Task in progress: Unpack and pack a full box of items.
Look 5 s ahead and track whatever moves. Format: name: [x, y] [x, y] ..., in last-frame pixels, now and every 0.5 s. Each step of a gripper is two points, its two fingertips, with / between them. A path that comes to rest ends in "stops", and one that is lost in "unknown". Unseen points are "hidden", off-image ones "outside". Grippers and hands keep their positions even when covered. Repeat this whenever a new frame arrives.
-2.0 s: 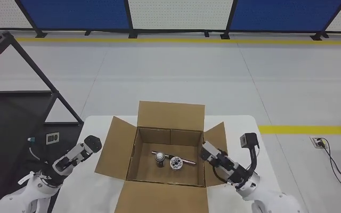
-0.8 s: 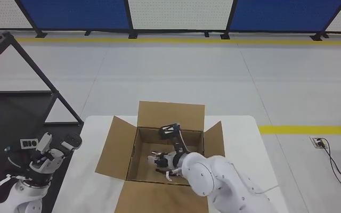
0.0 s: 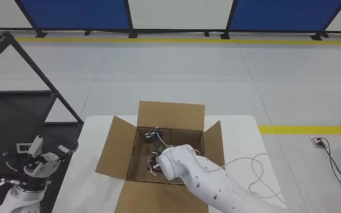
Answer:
small blue spray can: hidden hidden hidden hidden hidden [202, 143] [239, 145] [256, 159] [246, 177] [244, 176] [242, 175]
robot's right gripper: [145, 164]/[174, 150] [147, 162]/[169, 153] [154, 155]/[163, 152] [153, 145]/[163, 142] [182, 138]/[195, 136] [188, 140]/[201, 138] [235, 122]/[248, 124] [254, 164]/[267, 165] [239, 170]/[250, 172] [240, 165]/[251, 168] [238, 168]/[248, 172]

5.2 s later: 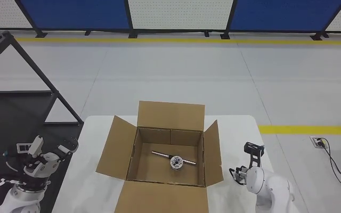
round silver metal part: [176, 163] [176, 163] [176, 163] [176, 163] hidden hidden hidden hidden hidden hidden [181, 144]
robot's right gripper: [238, 169]/[248, 173] [230, 165]/[260, 177] [251, 137]/[292, 152] [177, 148]/[222, 133] [165, 155]/[206, 139] [154, 163]/[185, 144] [161, 166]/[189, 151] [162, 167]/[190, 155] [165, 167]/[187, 158] [166, 158]/[179, 154] [174, 147]/[190, 141]

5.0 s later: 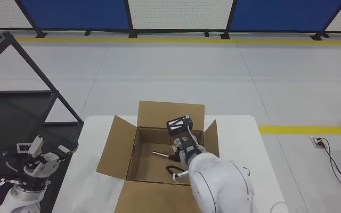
round silver metal part: [181, 144] [239, 139] [264, 151] [263, 159] [262, 169] [261, 173] [260, 175] [258, 175] [258, 175] [258, 175] hidden
robot's right gripper: [174, 147]/[190, 141] [235, 137]/[253, 141] [262, 149]/[279, 157] [265, 159]/[283, 167] [260, 169]/[275, 176] [258, 169]/[273, 176] [256, 171]/[271, 178] [254, 169]/[271, 177] [251, 171]/[269, 178] [250, 162]/[284, 179] [249, 138]/[285, 149]

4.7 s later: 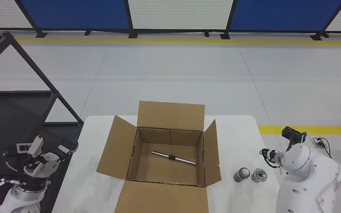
robot's right gripper: [259, 150]/[294, 169] [225, 146]/[263, 141] [181, 159]/[213, 131] [164, 163]/[188, 129] [163, 158]/[175, 126] [172, 167]/[181, 136] [171, 169]/[177, 139] [170, 172]/[174, 146] [167, 168]/[172, 151] [168, 164]/[173, 153] [168, 164]/[173, 153]

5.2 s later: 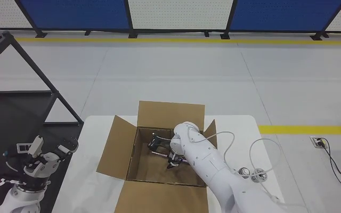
metal rod with black band: [174, 158] [174, 158] [174, 158] [174, 158] [173, 158] [173, 159] [172, 159] [169, 153] [166, 156] [166, 157] [170, 152]
robot's right gripper: [168, 164]/[173, 153] [166, 168]/[176, 149] [164, 169]/[179, 145] [169, 163]/[174, 153] [171, 163]/[176, 155] [173, 161]/[174, 159] [170, 162]/[171, 160] [168, 155]/[169, 153] [165, 157]/[166, 154] [164, 158]/[165, 154] [174, 153]/[175, 149]

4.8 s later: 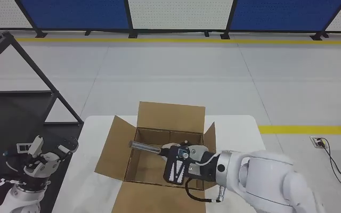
metal rod with black band: [166, 152] [176, 151] [203, 136] [258, 142] [272, 189] [262, 198] [251, 204] [245, 202] [242, 199] stops
robot's right gripper: [162, 154]/[163, 150] [172, 153]/[174, 149] [196, 137]/[198, 133] [251, 141]/[253, 138] [267, 191]/[268, 189] [265, 205]/[267, 202] outside/[254, 211] [248, 210]/[250, 207] [245, 206]/[246, 203] [243, 207]/[248, 200] [242, 209]/[250, 197]

